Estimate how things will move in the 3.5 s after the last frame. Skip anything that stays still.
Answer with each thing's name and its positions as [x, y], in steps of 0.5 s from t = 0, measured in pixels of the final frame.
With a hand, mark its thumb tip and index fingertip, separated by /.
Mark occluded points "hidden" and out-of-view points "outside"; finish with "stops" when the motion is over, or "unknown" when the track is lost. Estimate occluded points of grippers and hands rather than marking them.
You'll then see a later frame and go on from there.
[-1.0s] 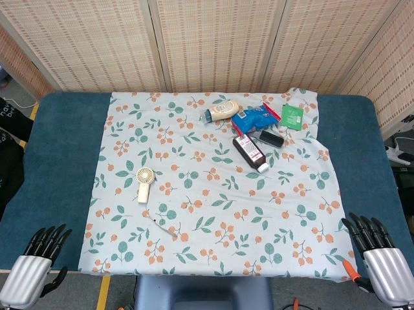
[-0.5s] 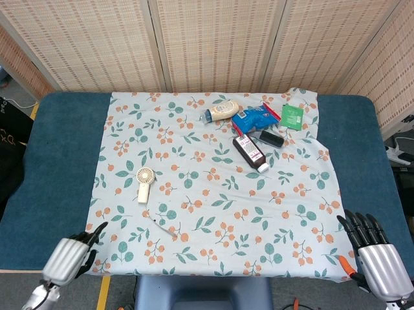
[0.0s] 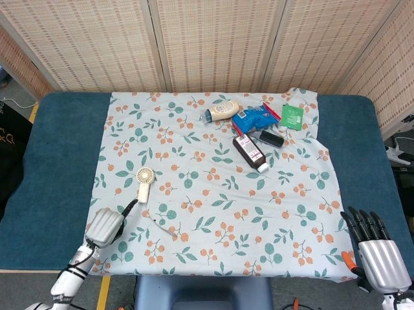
left robot hand: [123, 223]/[137, 200] [129, 211]/[143, 187] [131, 208]/[143, 186] [130, 207]/[143, 185] [131, 207]/[143, 185] [130, 207]/[142, 184] [130, 207]/[142, 185] [70, 238]/[84, 208]

